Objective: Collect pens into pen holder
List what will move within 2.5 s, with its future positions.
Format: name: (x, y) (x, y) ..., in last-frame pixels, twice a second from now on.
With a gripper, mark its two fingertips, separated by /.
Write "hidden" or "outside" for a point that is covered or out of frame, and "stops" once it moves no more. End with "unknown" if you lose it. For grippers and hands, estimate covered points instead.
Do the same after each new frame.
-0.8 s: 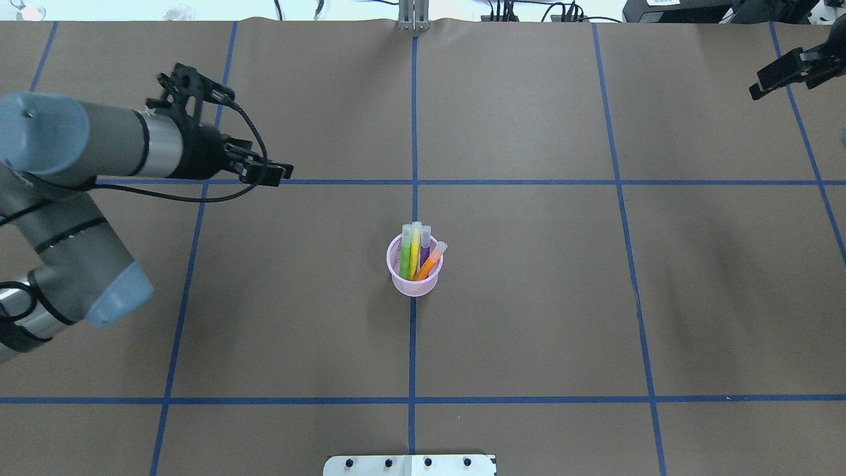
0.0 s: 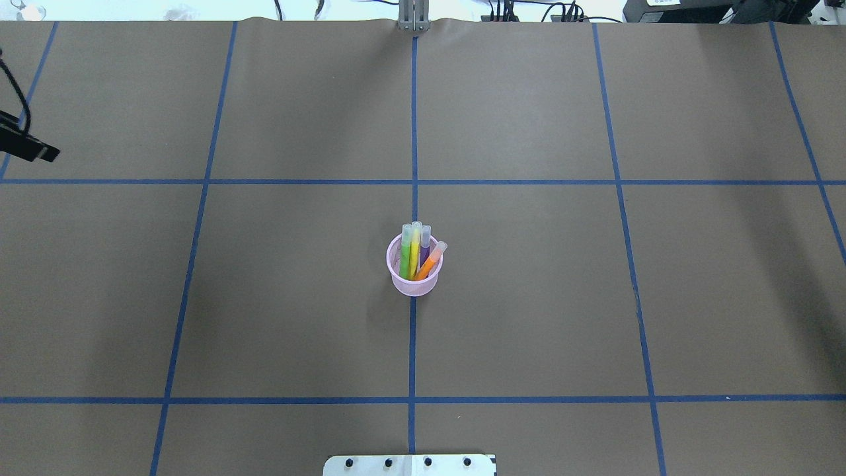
robot's left gripper: outside/(10, 159) outside outside stops

